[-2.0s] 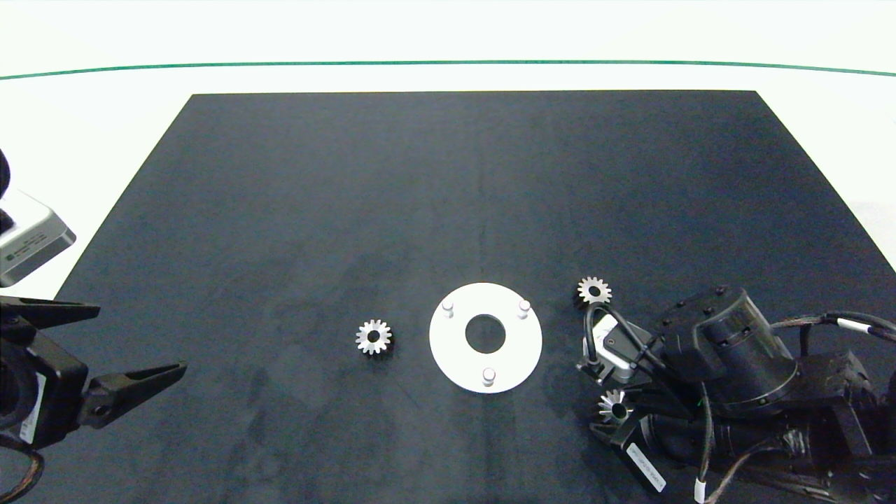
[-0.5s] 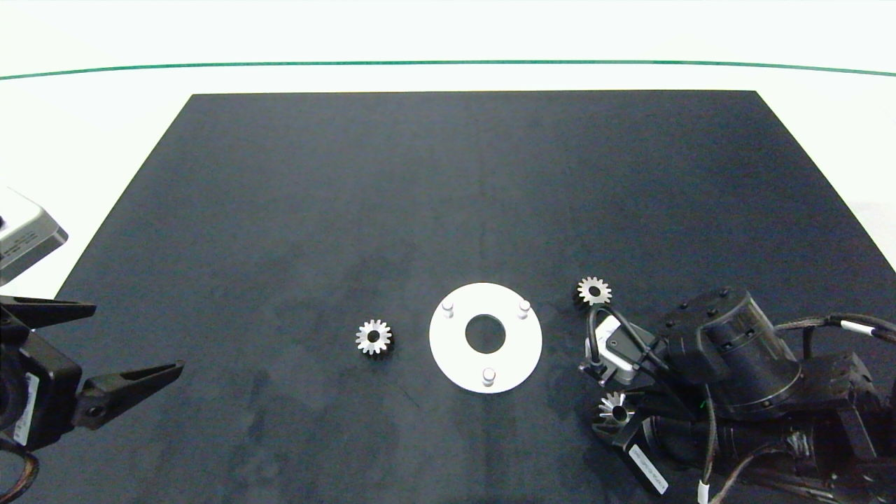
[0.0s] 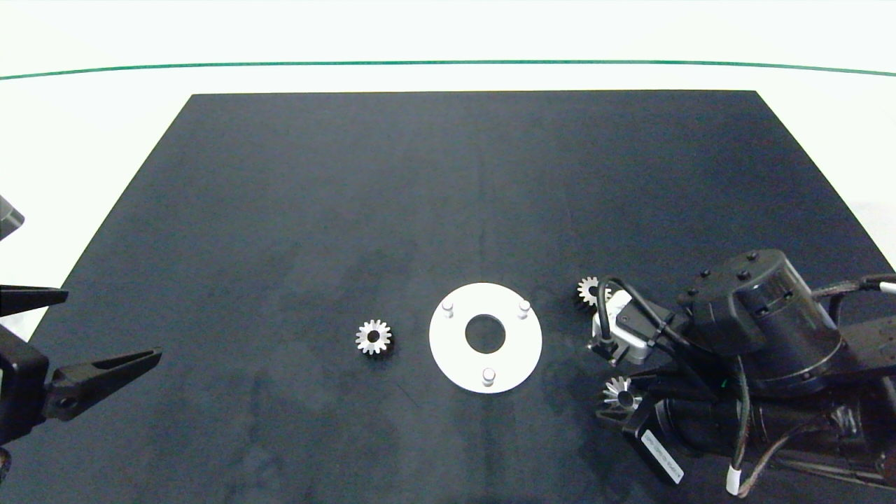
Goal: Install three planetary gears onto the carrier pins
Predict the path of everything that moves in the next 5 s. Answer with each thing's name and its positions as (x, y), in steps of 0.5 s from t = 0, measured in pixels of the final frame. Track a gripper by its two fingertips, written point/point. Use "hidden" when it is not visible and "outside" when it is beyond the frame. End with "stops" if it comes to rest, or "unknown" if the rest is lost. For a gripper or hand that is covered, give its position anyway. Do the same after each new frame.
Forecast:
small silver gear: (620, 393) (565, 373) (512, 356) (496, 364) (489, 370) stops
robot's left gripper: (56, 295)/(154, 350) (27, 286)/(132, 343) (12, 280)/(121, 337) (11, 280)/(120, 336) (11, 280)/(120, 336) (12, 279)/(121, 336) (11, 280)/(121, 336) (11, 279)/(121, 336) (8, 276)/(118, 332) stops
robot's right gripper: (612, 394)/(612, 394) (565, 341)/(565, 341) (511, 353)/(511, 353) (492, 362)/(492, 362) (486, 369)/(486, 369) (483, 367)/(483, 367) (483, 368)/(483, 368) (458, 409)/(506, 334) (463, 399)/(514, 324) (588, 310)/(650, 250) (587, 297)/(645, 253)

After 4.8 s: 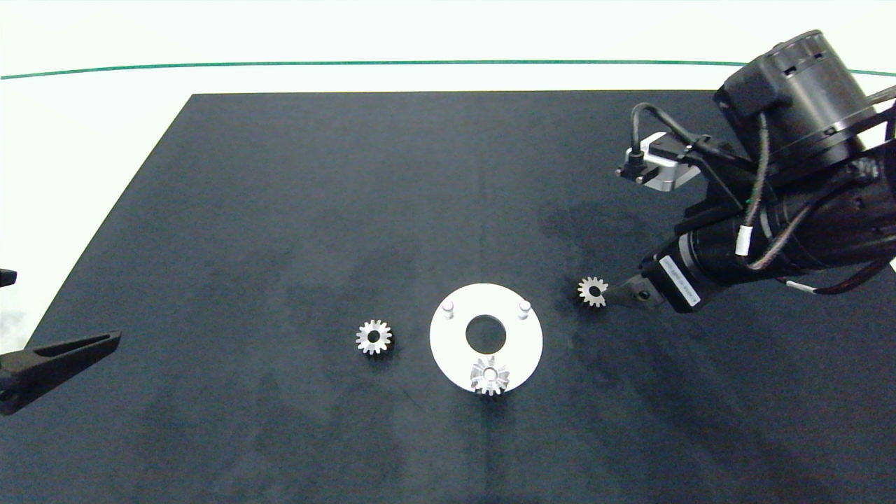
small silver gear: (594, 293) (594, 293) (594, 293) hidden hidden hidden hidden hidden hidden (561, 280) (540, 292)
robot's right gripper: (605, 290)/(667, 244) (578, 308)/(632, 267) (573, 308)/(616, 276) (572, 303)/(607, 278) (578, 301)/(605, 282) (579, 298)/(598, 285) (582, 295)/(592, 288) (585, 293)/(589, 290) (581, 287)/(584, 285) (559, 283)/(563, 279) (535, 297)/(539, 294)

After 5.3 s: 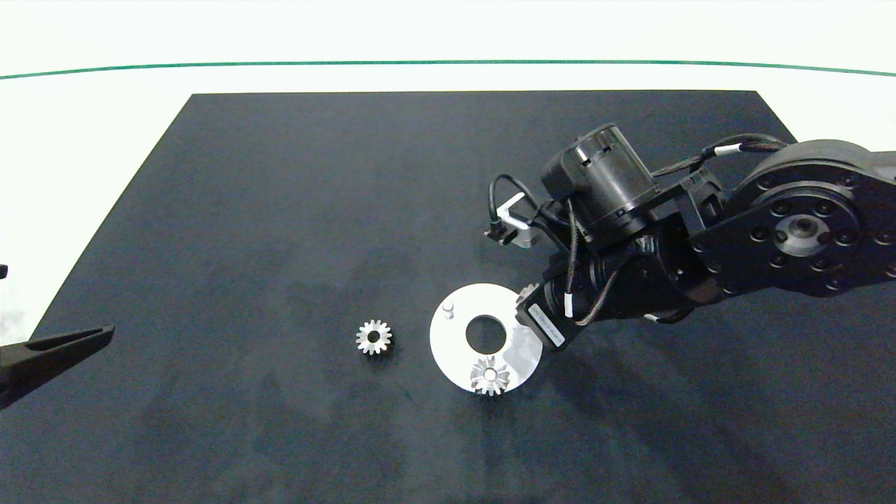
robot's left gripper: outside/(107, 327) outside/(107, 327) outside/(106, 327) outside/(106, 327) outside/(106, 327) outside/(101, 325) (34, 289)/(138, 341) (157, 295)/(235, 354) (243, 283)/(309, 337) (293, 310)/(352, 365) (316, 313)/(375, 364)
robot's right gripper: (530, 302)/(533, 299) (527, 300)/(530, 297) (525, 302)/(529, 299) (523, 302)/(526, 299) (497, 326)/(550, 276) (527, 308)/(585, 255) (745, 406)/(817, 343) (824, 480)/outside (822, 491)/(894, 414) (815, 492)/(885, 415) (808, 490)/(877, 414)

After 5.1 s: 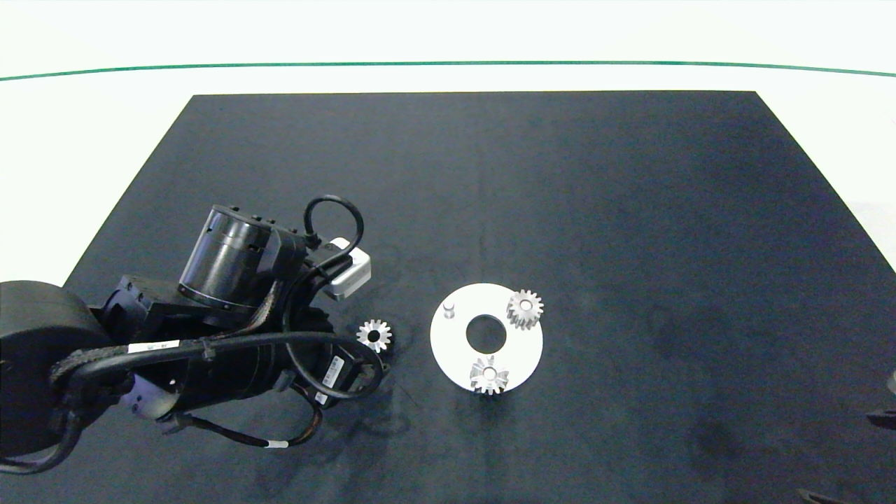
small silver gear: (374, 337) (374, 337) (374, 337) (374, 337) (374, 337) (374, 337) (373, 336) (372, 336) (372, 335) (376, 329) (406, 315)
robot's left gripper: (323, 315)/(382, 365) (336, 313)/(394, 361) (344, 315)/(397, 358) (348, 320)/(393, 355) (352, 324)/(388, 352) (357, 326)/(384, 348) (361, 331)/(379, 345) (365, 334)/(374, 342) (369, 338)/(371, 339) (369, 335)/(370, 336) (387, 303)/(388, 303)
robot's right gripper: (805, 490)/(875, 414) (801, 489)/(870, 414) (799, 486)/(868, 412) (798, 487)/(868, 413) (797, 487)/(866, 413) (796, 487)/(866, 413) (796, 487)/(865, 413) (796, 487)/(865, 414) (795, 487)/(864, 413) (794, 477)/(865, 404) (813, 470)/(886, 394)

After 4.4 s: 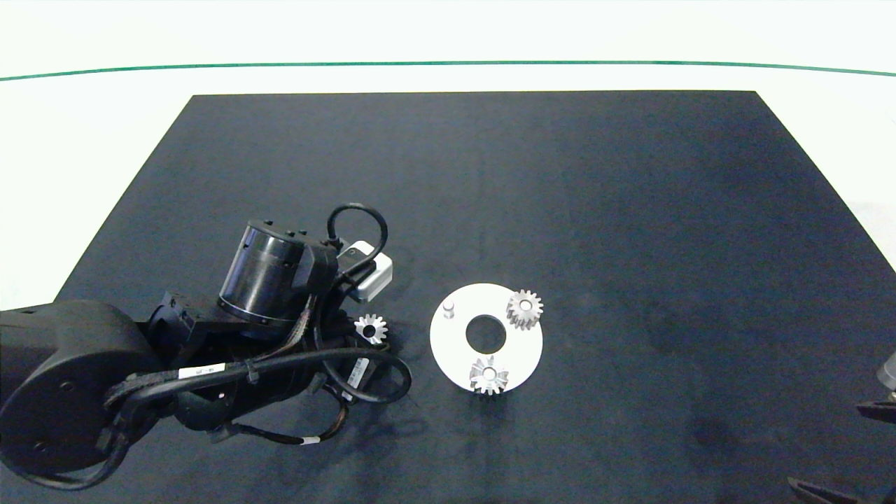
small silver gear: (370, 332) (400, 318) (431, 304) (459, 292) (454, 295) (448, 296) stops
robot's left gripper: (368, 334)/(368, 335) (384, 312)/(384, 312) (420, 286)/(420, 286) (454, 293)/(455, 294) (450, 297)/(451, 298) (443, 296)/(444, 296) stops
robot's right gripper: (793, 478)/(862, 406) (807, 473)/(878, 397) (835, 467)/outside (850, 468)/outside (847, 472)/outside (845, 477)/outside (844, 478)/outside stops

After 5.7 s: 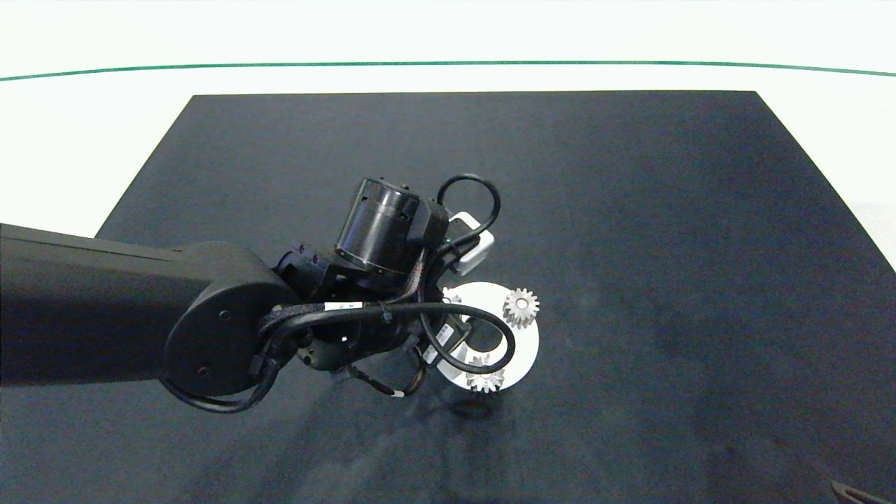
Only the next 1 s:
robot's left gripper: (416, 273)/(469, 330) (394, 275)/(445, 333) (265, 278)/(324, 335)

